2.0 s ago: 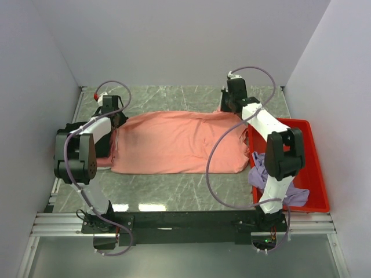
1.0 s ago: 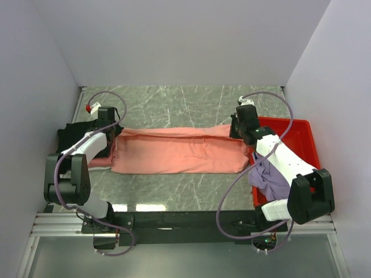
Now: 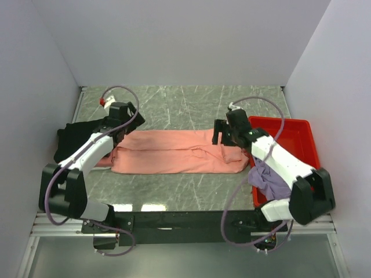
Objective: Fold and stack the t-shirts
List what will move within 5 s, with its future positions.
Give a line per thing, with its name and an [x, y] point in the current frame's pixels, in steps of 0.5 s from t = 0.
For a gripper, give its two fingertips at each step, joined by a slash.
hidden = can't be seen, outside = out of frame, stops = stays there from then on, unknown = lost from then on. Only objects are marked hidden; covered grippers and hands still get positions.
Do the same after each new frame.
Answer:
robot's left gripper: [126, 129]/[141, 119] [130, 141]/[146, 131] [129, 142]/[145, 133] [128, 144]/[143, 134] [126, 143]/[142, 132] [126, 142]/[142, 132] [128, 148]/[144, 137] [128, 149]/[143, 138] [133, 148]/[148, 138] [139, 144]/[155, 135] [152, 160]/[168, 150]
robot's right gripper: [213, 140]/[230, 141] [214, 146]/[224, 147] [217, 148]/[217, 148] [209, 157]/[209, 157] [199, 172]/[205, 170] [202, 147]/[219, 148] [205, 152]/[222, 154] [219, 168]/[236, 171] [215, 155]/[233, 159] [213, 145]/[229, 151] [201, 117]/[215, 122]

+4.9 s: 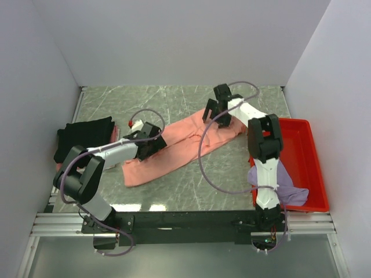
salmon pink t-shirt: [183, 146] [185, 154] [183, 156] [183, 156] [183, 156] [187, 152] [189, 148] stops
robot's left gripper: [147, 156]/[163, 147] [168, 181]/[187, 175] [171, 185]/[192, 183] [170, 173]/[190, 175] [173, 180]/[192, 183] [186, 173]/[204, 175] [187, 164]/[207, 165] [158, 191]/[176, 188] [162, 202]/[168, 201] [166, 204]/[166, 204] [164, 208]/[164, 208]
robot's right gripper: [204, 122]/[218, 128] [187, 112]/[201, 115] [180, 110]/[194, 112] [184, 118]/[201, 118] [183, 144]/[200, 143] [189, 131]/[204, 131] [190, 123]/[206, 123] [208, 137]/[225, 140] [219, 151]/[236, 156] [214, 167]/[231, 171] [211, 200]/[223, 203]

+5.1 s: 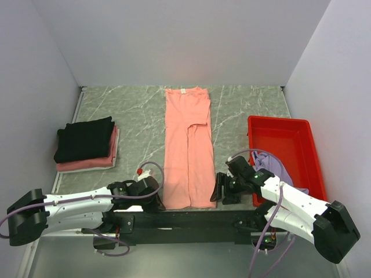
salmon pink t-shirt: [189, 149] [189, 150] [188, 151] [188, 142] [188, 132] [188, 128] stops
robot's left gripper: [164, 208]/[164, 208] [164, 210]/[164, 210] [163, 211]/[163, 211] [169, 187]/[169, 187] [169, 148]/[169, 148] [168, 132]/[168, 132] [169, 129]/[169, 129] [168, 131]/[168, 131] [163, 133]/[174, 129] [154, 137]/[171, 131] [153, 164]/[166, 158]
robot's right gripper: [210, 200]/[222, 203] [212, 207]/[217, 208] [214, 208]/[214, 208] [208, 182]/[208, 182] [208, 152]/[208, 152] [207, 137]/[207, 137] [207, 133]/[207, 133] [207, 133]/[207, 133] [203, 129]/[213, 133] [206, 132]/[220, 137] [209, 156]/[223, 161]

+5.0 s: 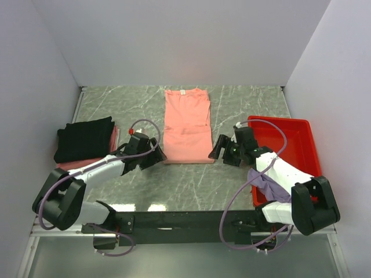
salmon pink t-shirt: [187, 127] [187, 127] [187, 127] [187, 127] [187, 133] [186, 147] [185, 153] [184, 147] [179, 145] stops
robot's left gripper: [154, 164]/[166, 158] [163, 165]/[168, 162] [167, 163]/[167, 163] [167, 163]/[167, 163] [165, 166]/[165, 166] [161, 184]/[161, 184] [156, 180]/[156, 180] [157, 152]/[157, 152] [151, 133]/[151, 133] [157, 132]/[157, 132] [158, 130]/[158, 130]
robot's right gripper: [209, 156]/[222, 161] [206, 158]/[218, 163] [206, 162]/[214, 165] [208, 162]/[209, 163] [209, 165]/[209, 165] [211, 184]/[212, 184] [211, 182]/[211, 182] [210, 159]/[211, 159] [209, 142]/[210, 142] [201, 141]/[205, 141] [193, 139]/[199, 139]

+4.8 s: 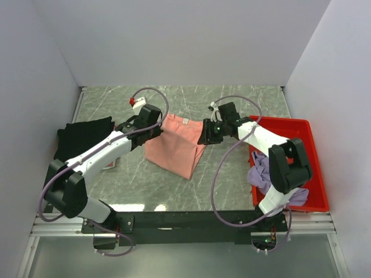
salmon pink t-shirt: [177, 146] [177, 146] [176, 146] [176, 145] [177, 144] [178, 142] [179, 140] [179, 140] [180, 140] [181, 140] [186, 145]
robot's left gripper: [158, 130]/[158, 130] [157, 130]/[157, 130] [156, 132]/[156, 132] [155, 131]/[155, 131] [150, 128]/[150, 128] [156, 119]/[156, 119] [162, 115]/[162, 115] [160, 117]/[167, 115] [156, 120]/[173, 114] [163, 140]/[179, 135] [165, 150]/[182, 145]
robot's right gripper: [197, 143]/[203, 143] [191, 144]/[198, 144] [190, 148]/[194, 148] [190, 144]/[190, 144] [194, 138]/[194, 138] [202, 133]/[203, 133] [206, 130]/[207, 130] [205, 126]/[209, 127] [193, 121]/[207, 124] [187, 127]/[200, 130] [187, 129]/[200, 131]

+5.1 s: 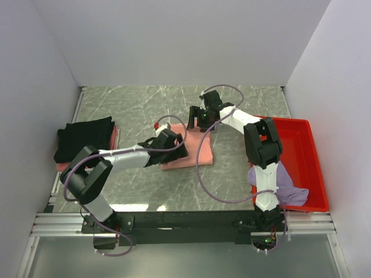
salmon pink t-shirt: [187, 147] [187, 147] [187, 147] [187, 147] [187, 147] [187, 147] [188, 147] [187, 146] [168, 148] [148, 147] [132, 142]
robot's left gripper: [170, 158]/[187, 153] [167, 150]/[184, 143] [162, 149]/[179, 142] [157, 141]/[175, 133] [149, 149]/[167, 141] [154, 151]/[169, 144] [162, 148]/[168, 145] [168, 143]/[168, 143] [148, 142]/[148, 142] [128, 137]/[129, 137] [120, 131]/[120, 131]
robot's right gripper: [187, 129]/[200, 131] [189, 135]/[201, 135] [192, 150]/[205, 152] [203, 128]/[218, 128] [223, 132]/[240, 136] [218, 138]/[234, 141] [216, 140]/[232, 143] [216, 141]/[232, 143] [216, 142]/[232, 144] [217, 144]/[233, 146] [218, 143]/[234, 146]

